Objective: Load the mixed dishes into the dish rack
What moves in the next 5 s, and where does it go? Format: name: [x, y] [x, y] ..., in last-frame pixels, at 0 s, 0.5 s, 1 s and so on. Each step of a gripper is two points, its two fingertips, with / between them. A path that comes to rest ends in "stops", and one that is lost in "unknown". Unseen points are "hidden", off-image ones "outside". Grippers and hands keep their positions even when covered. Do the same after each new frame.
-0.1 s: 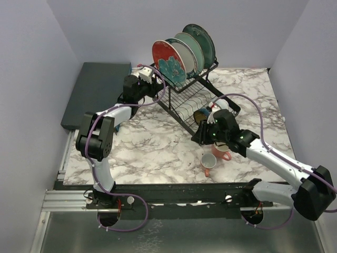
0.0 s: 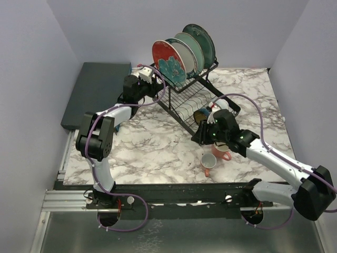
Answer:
black wire dish rack with plates: [193, 99] [194, 99] [194, 98] [195, 98] [195, 97] [196, 97] [196, 96] [197, 96] stops
robot's left gripper: [158, 83]/[159, 84] [156, 86]/[158, 87] [154, 91]/[156, 92] [153, 95]/[156, 96] [153, 98]/[157, 99] [152, 94]/[160, 97] [159, 95]/[165, 98] [162, 96]/[165, 98] [165, 97]/[165, 97] [172, 100]/[172, 100] [182, 104]/[182, 104]
robot's right gripper: [192, 138]/[196, 138] [192, 141]/[192, 141] [193, 139]/[193, 139] [196, 135]/[196, 135] [199, 130]/[199, 130] [199, 129]/[199, 129] [201, 127]/[201, 127] [206, 122]/[206, 122] [207, 119]/[207, 119] [213, 117]/[213, 117] [222, 112]/[222, 112]

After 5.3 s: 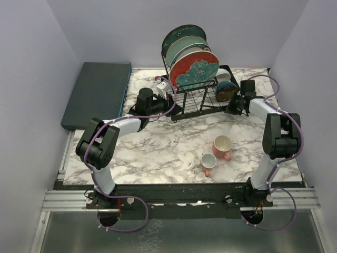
black wire dish rack with plates: [199, 94] [198, 94] [197, 95] [197, 95] [196, 96] [195, 96] [195, 97] [194, 98] stops
robot's left gripper: [182, 107]/[183, 108] [165, 105]/[168, 105] [161, 92]/[166, 92] [159, 92]/[165, 91] [161, 90]/[166, 88] [164, 91]/[165, 90] [163, 92]/[165, 91] [161, 98]/[162, 97] [158, 104]/[160, 104] [162, 113]/[163, 113] [163, 117]/[163, 117]
robot's right gripper: [225, 111]/[225, 111] [224, 102]/[226, 103] [216, 101]/[221, 104] [215, 104]/[221, 107] [204, 110]/[210, 112] [195, 118]/[201, 119] [196, 121]/[197, 121] [197, 120]/[197, 120] [197, 123]/[198, 123] stops

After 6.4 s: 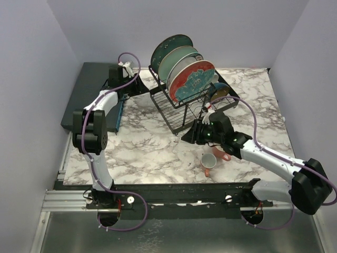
black wire dish rack with plates: [191, 101] [190, 101] [189, 102] [189, 103] [188, 104] [187, 104] [187, 105] [186, 106] [184, 107] stops
robot's left gripper: [142, 91]/[148, 90] [145, 87]/[150, 87] [151, 84]/[155, 84] [152, 87]/[156, 88] [152, 90]/[153, 90] [152, 90]/[153, 90] [151, 95]/[152, 95] [148, 99]/[150, 99] [146, 104]/[147, 104] [142, 112]/[143, 112] [141, 118]/[142, 118]
robot's right gripper: [182, 137]/[187, 138] [183, 139]/[188, 139] [184, 141]/[189, 142] [184, 142]/[189, 142] [184, 142]/[189, 142] [183, 143]/[189, 143] [184, 136]/[188, 137] [187, 135]/[188, 135] [192, 134]/[193, 134] [196, 130]/[197, 131] [197, 124]/[198, 125]

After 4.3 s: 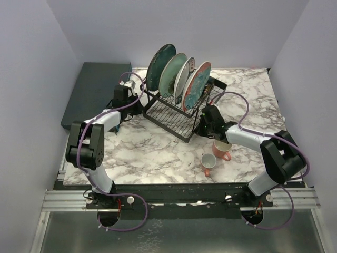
black wire dish rack with plates: [182, 108] [183, 109] [184, 109] [184, 110] [185, 110] [186, 111] stops
robot's left gripper: [143, 109]/[144, 109] [141, 116]/[142, 116] [142, 120]/[142, 119] [147, 125]/[147, 125] [159, 128]/[160, 128] [161, 131]/[163, 130] [161, 139]/[166, 138] [159, 140]/[166, 140] [157, 139]/[165, 139] [154, 138]/[165, 138] [157, 141]/[167, 140]
robot's right gripper: [196, 131]/[197, 131] [196, 128]/[197, 128] [198, 123]/[199, 123] [200, 115]/[201, 115] [204, 99]/[205, 99] [207, 99]/[211, 100] [213, 101]/[222, 104] [215, 108]/[226, 111] [227, 107]/[238, 113] [231, 110]/[242, 117] [224, 127]/[232, 131]

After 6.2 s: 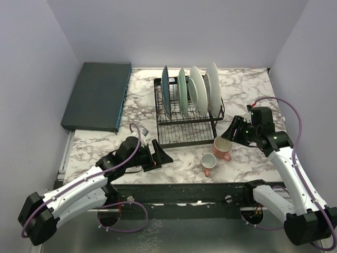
black wire dish rack with plates: [188, 112] [188, 112] [188, 112] [186, 111] [182, 107] [181, 106] stops
robot's left gripper: [161, 165]/[172, 160] [163, 164]/[174, 160] [162, 163]/[174, 159] [162, 162]/[173, 158] [161, 163]/[173, 159] [164, 160]/[177, 156] [175, 159]/[188, 155] [189, 164]/[201, 162] [195, 162]/[205, 161] [200, 161]/[203, 161] [198, 163]/[199, 163]
robot's right gripper: [223, 136]/[231, 139] [218, 130]/[224, 132] [215, 121]/[220, 125] [212, 118]/[217, 122] [208, 106]/[213, 109] [209, 101]/[216, 106] [218, 103]/[226, 106] [221, 113]/[230, 117] [222, 121]/[231, 124] [223, 123]/[231, 126] [222, 125]/[230, 128]

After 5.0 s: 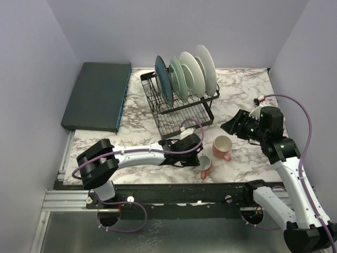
small patterned pink mug: [205, 166] [202, 164] [200, 160] [191, 147] [188, 138] [190, 137] [190, 137] [190, 136] [190, 135] [191, 132] [194, 127]
robot's left gripper: [198, 163]/[199, 163] [194, 161]/[195, 161] [188, 155]/[189, 155] [180, 143]/[181, 143] [179, 134]/[179, 134] [181, 134]/[181, 134] [181, 133]/[181, 133] [181, 133]/[181, 132] [181, 132]/[181, 132] [176, 136]/[177, 135] [167, 138]/[171, 138]
robot's right gripper: [222, 126]/[230, 128] [221, 126]/[229, 128] [214, 128]/[219, 128] [208, 137]/[208, 135] [209, 136]/[205, 134] [206, 130]/[201, 127] [201, 129]/[196, 126] [195, 132]/[190, 129] [193, 132]/[189, 130] [194, 128]/[194, 125] [199, 126]/[206, 125]

